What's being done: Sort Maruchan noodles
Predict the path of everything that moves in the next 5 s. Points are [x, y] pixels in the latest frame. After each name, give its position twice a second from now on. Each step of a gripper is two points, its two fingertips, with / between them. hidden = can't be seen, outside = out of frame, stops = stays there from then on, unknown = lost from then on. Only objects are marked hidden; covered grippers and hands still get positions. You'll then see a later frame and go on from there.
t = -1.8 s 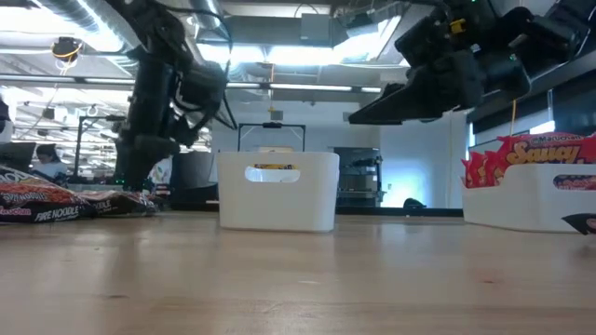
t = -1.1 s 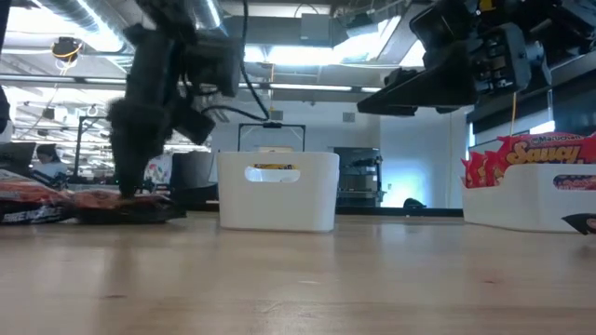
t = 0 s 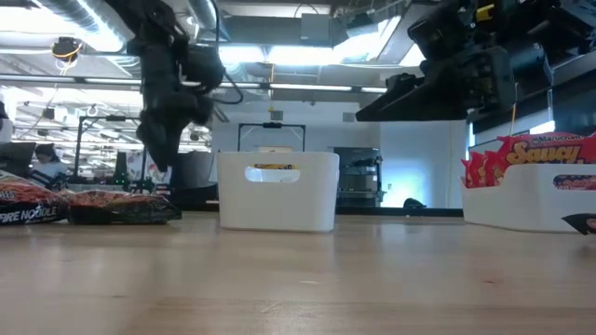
black Fire Noodle packet: [123, 207] [123, 207] [123, 207] [117, 202] [111, 197] [105, 192] [132, 167] [184, 117] [222, 82] [260, 47] [287, 33]
robot's left gripper: [164, 172]/[171, 166] [158, 202]/[168, 187] [150, 218]/[161, 201] [153, 215]/[156, 207] [150, 210]/[150, 210] [163, 173]/[163, 173] [175, 140]/[175, 140] [202, 88]/[202, 88] [246, 22]/[246, 22] outside outside
robot's right gripper: [376, 116]/[357, 118] [373, 128]/[356, 131] [371, 127]/[355, 130] [371, 127]/[355, 131] [371, 127]/[355, 130] [370, 120]/[354, 128] [348, 102]/[340, 110] [341, 90]/[336, 99] [319, 81]/[326, 92] [281, 46]/[292, 60] [279, 38]/[287, 47]

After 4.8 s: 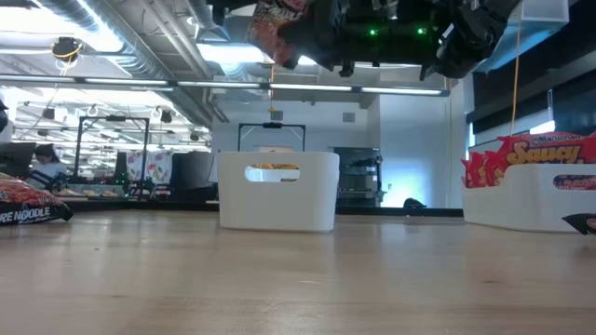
black Fire Noodle packet: [282, 26] [295, 42] [308, 59] [317, 82] [318, 85] [318, 85] [318, 85] [317, 85] [306, 88] [289, 112] [291, 131]
robot's left gripper: outside outside [268, 18]/[271, 13] [262, 46]/[270, 40] [286, 37]/[289, 21] [316, 55]/[314, 38] [320, 83]/[317, 70] [321, 82]/[319, 75] [306, 73]/[304, 68] [294, 111]/[292, 107] [295, 127]/[293, 123]
robot's right gripper: [278, 32]/[289, 46] [282, 46]/[284, 48] [313, 75]/[314, 75] [330, 97]/[330, 97] [332, 99]/[332, 99] [332, 98]/[332, 99] [333, 99]/[333, 100] [332, 98]/[332, 99] [347, 90]/[346, 94] [356, 120]/[355, 122] [348, 155]/[349, 155]

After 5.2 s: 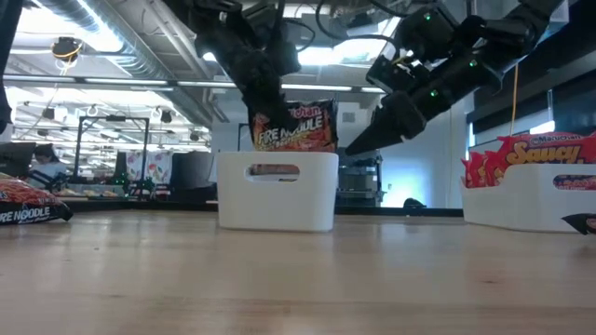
black Fire Noodle packet: [292, 138] [285, 148] [278, 142] [274, 158] [274, 172] [273, 181] [270, 185] stops
robot's left gripper: [296, 133]/[294, 129] [288, 139]/[289, 137] [281, 133]/[283, 131] [275, 149]/[277, 147] [275, 164]/[277, 164] [273, 171]/[276, 170] [271, 179]/[274, 179] [270, 173]/[275, 172] [266, 152]/[272, 154] [268, 136]/[273, 136] [221, 92]/[224, 86]
robot's right gripper: [345, 153]/[346, 152] [345, 153]/[346, 153] [346, 153]/[346, 153] [346, 154]/[347, 154] [346, 154]/[347, 153] [346, 154]/[347, 153] [346, 154]/[347, 154] [346, 154]/[347, 154] [346, 153]/[346, 153] [345, 152]/[345, 153] [338, 133]/[337, 135]

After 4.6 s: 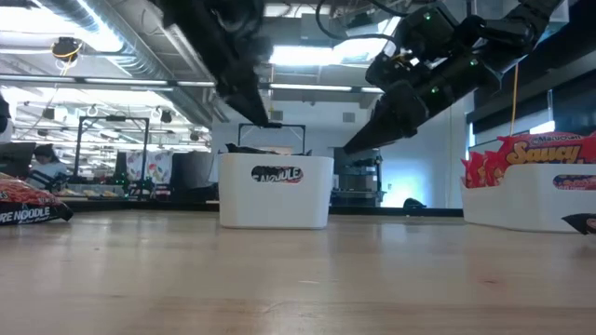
black Fire Noodle packet: [9, 200] [9, 200] [9, 200] [9, 200] [11, 201] [20, 198] [32, 196] [36, 201] [36, 201] [39, 201] [45, 200]
robot's left gripper: [263, 125]/[268, 124] [204, 96]/[207, 90] [93, 106]/[96, 100] outside [6, 184]/[5, 188] [66, 199]/[51, 194] [82, 148]/[59, 134] [115, 120]/[109, 122] [85, 139]/[80, 143] [39, 189]/[39, 183] [24, 190]/[28, 165]
robot's right gripper: [344, 150]/[344, 151] [337, 129]/[336, 131] [337, 127]/[335, 130] [340, 134]/[337, 137] [342, 145]/[339, 148] stops

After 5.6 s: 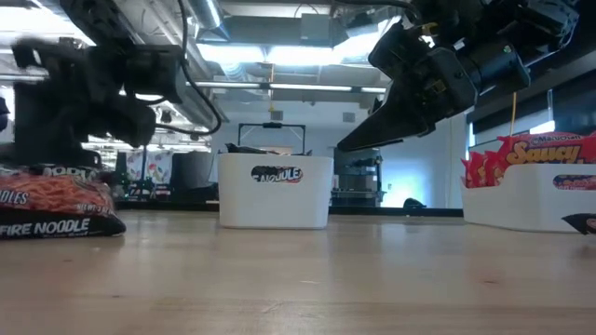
black Fire Noodle packet: [44, 202] [44, 205] [47, 200] [50, 195] [66, 197] [118, 179] [179, 146] [225, 120] [248, 100] [270, 80] [273, 82]
robot's left gripper: [32, 195]/[21, 166] [43, 203]/[29, 180] [46, 217]/[24, 193] [40, 218]/[38, 216] [82, 185]/[82, 185] [135, 143]/[135, 143] [182, 104]/[182, 104] [219, 85]/[219, 85] [243, 69]/[243, 69] [265, 47]/[265, 47] [268, 45]/[268, 45]
robot's right gripper: [342, 146]/[339, 148] [342, 146]/[339, 148] [342, 146]/[339, 148] [342, 145]/[339, 148] [337, 137]/[334, 140] [323, 95]/[319, 107] [304, 109]/[299, 141] [279, 86]/[274, 127] [273, 75]/[270, 119] [269, 82]/[269, 117] [269, 99]/[270, 112]

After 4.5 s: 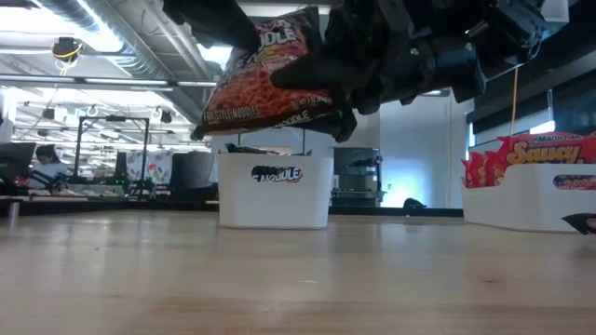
black Fire Noodle packet: [270, 80] [273, 82] [276, 83] [276, 83] [276, 82] [276, 83] [275, 85] [271, 93] [267, 101] [272, 119] [271, 139]
robot's left gripper: [265, 47]/[265, 47] [268, 45]/[268, 45] [252, 19]/[245, 1] [275, 28]/outside [279, 74]/[269, 44] [277, 92]/[270, 74] [270, 95]/[265, 86] [260, 77]/[256, 70] [263, 98]/[262, 95] [267, 122]/[268, 120] [268, 144]/[268, 143]
robot's right gripper: [269, 82]/[269, 117] [269, 99]/[270, 112] [282, 103]/[281, 113] [281, 102]/[281, 113] [282, 103]/[281, 114] [281, 101]/[281, 112] [277, 98]/[279, 109] [309, 74]/[307, 92] [379, 136]/[375, 135] [389, 161]/[384, 158] [388, 160]/[384, 157]

